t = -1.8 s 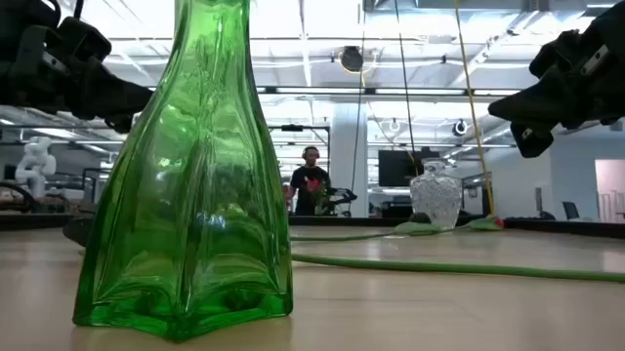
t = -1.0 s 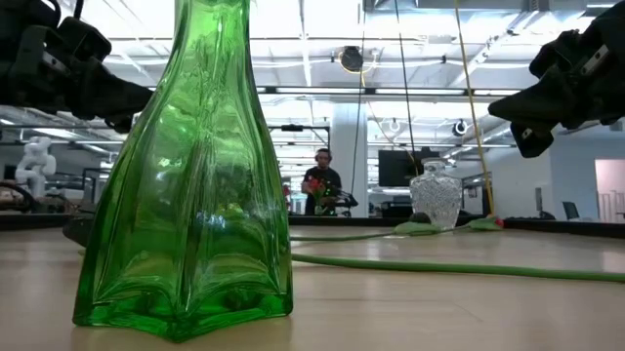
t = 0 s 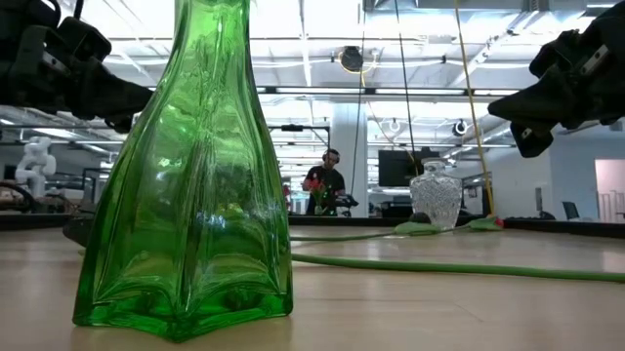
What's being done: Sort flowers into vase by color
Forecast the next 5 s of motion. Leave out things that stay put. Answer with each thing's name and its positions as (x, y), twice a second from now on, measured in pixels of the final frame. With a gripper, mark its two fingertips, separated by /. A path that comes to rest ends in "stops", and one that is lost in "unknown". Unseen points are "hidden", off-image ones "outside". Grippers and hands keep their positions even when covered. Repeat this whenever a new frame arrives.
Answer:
robot's right gripper: (489, 110)/(489, 110) (475, 104)/(475, 104) (440, 42)/(440, 42) (413, 54)/(413, 54) (396, 101)/(396, 101) (441, 131)/(441, 131) (461, 115)/(461, 115) (450, 138)/(450, 138) (396, 160)/(396, 160) (385, 216)/(394, 217) (379, 244)/(397, 245)

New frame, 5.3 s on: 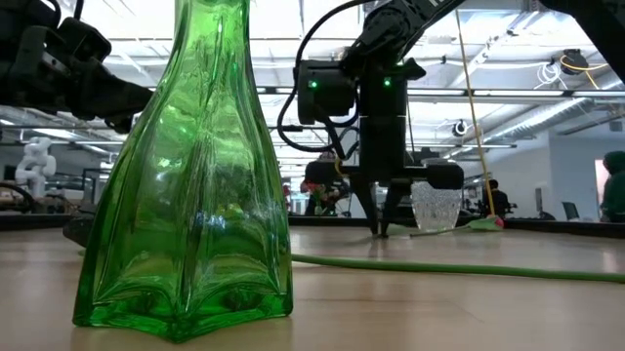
black tulip: (389, 229) (383, 183) (378, 137) (402, 97) (438, 69) (436, 77) (421, 109) (424, 129) (432, 144) (439, 144) (438, 144)
robot's right gripper: (377, 247)/(380, 247) (327, 196)/(327, 196) (333, 104)/(333, 104) (401, 80)/(401, 80) (438, 58)/(438, 58) (435, 67)/(435, 67) (420, 115)/(420, 115) (425, 131)/(425, 132) (433, 114)/(435, 118) (482, 91)/(487, 95) (560, 115)/(562, 115)

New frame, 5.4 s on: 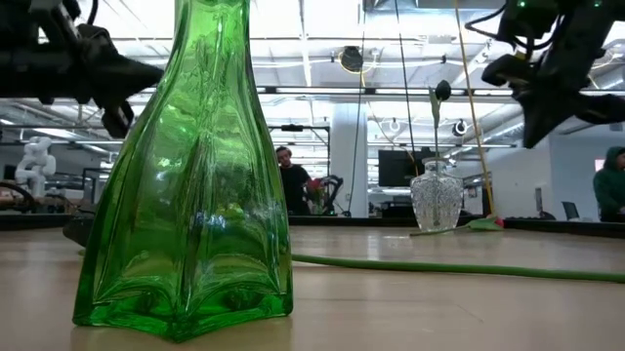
robot's left gripper: (164, 75)/(163, 72) (181, 50)/(181, 47) (265, 44)/(266, 42) (297, 86)/(304, 76) (266, 159)/(282, 145) (248, 199)/(268, 191) (230, 226)/(251, 222) (232, 235)/(235, 234) (273, 176)/(273, 176) (292, 44)/(292, 43) outside
robot's right gripper: (524, 147)/(526, 148) (507, 142)/(508, 143) (521, 147)/(522, 148) (537, 151)/(538, 151) (516, 144)/(516, 144) (510, 142)/(511, 142) (510, 142)/(511, 142) (510, 145)/(511, 146) (529, 176)/(530, 176) (459, 110)/(459, 110) (455, 102)/(455, 102)

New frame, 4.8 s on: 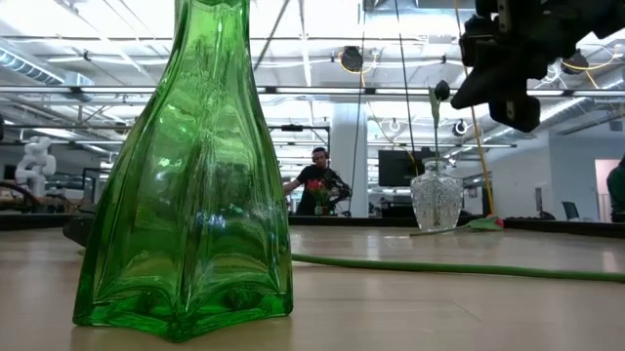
green-stemmed flower: (274, 27) (258, 4) hidden hidden (189, 59) (194, 123) (197, 126) (201, 129) stops
robot's left gripper: outside outside outside outside outside outside outside outside (157, 20)/outside (158, 19)/outside (154, 17)/outside
robot's right gripper: (454, 105)/(454, 105) (458, 107)/(458, 108) (474, 126)/(474, 126) (460, 115)/(460, 115) (458, 113)/(458, 113) (451, 104)/(451, 105) (451, 103)/(451, 103) (506, 88)/(506, 89) outside outside outside

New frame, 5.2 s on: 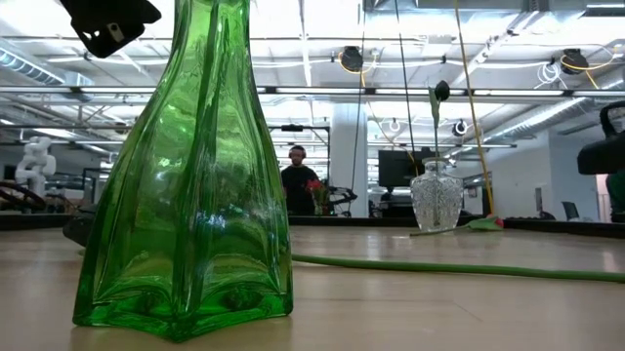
green glass vase: (192, 180) (192, 180) (192, 180) (192, 180) (192, 180) (192, 180) (199, 180) (216, 180) stops
green-stemmed flower: (203, 132) (203, 132) (203, 132) (203, 132) (203, 132) (203, 132) (208, 132) (221, 132) stops
pink tulip: hidden (601, 233) (508, 120) hidden hidden hidden (229, 79) (235, 132) stops
robot's left gripper: (153, 17)/outside (156, 19)/outside (168, 27)/outside (183, 37)/outside (184, 34)/outside (183, 34)/outside (177, 33)/outside (177, 34)/outside (177, 34)/outside (193, 42)/(189, 3) (205, 121)/(226, 101)
robot's right gripper: outside outside (498, 122)/(499, 122) outside outside outside outside outside outside (438, 71)/(440, 78) (498, 191)/(498, 191)

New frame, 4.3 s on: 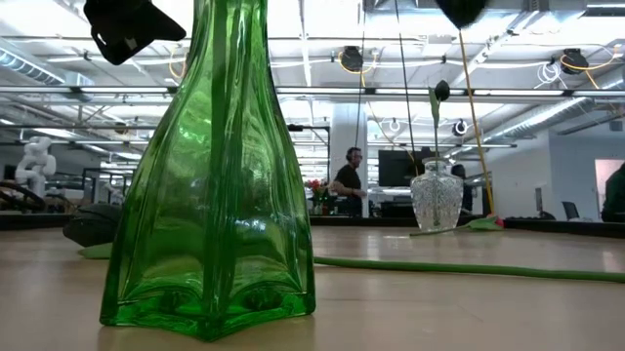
green-stemmed flower: hidden hidden hidden hidden hidden hidden hidden hidden hidden (296, 51) (326, 41)
robot's left gripper: (181, 36)/outside (199, 104)/(216, 78) (212, 136)/(234, 119) (197, 153)/(219, 141) (158, 175)/(181, 169) (147, 211)/(171, 208) (150, 231)/(171, 229) (162, 230)/(163, 230) (237, 142)/(238, 142) (290, 12)/(291, 10) outside
robot's right gripper: outside (500, 168)/(502, 169) (477, 179)/(477, 179) (466, 181)/(467, 181) (462, 179)/(462, 179) (440, 168)/(441, 168) (437, 165)/(437, 166) (437, 165)/(437, 166) (459, 167)/(460, 167) (385, 30)/(385, 30) outside

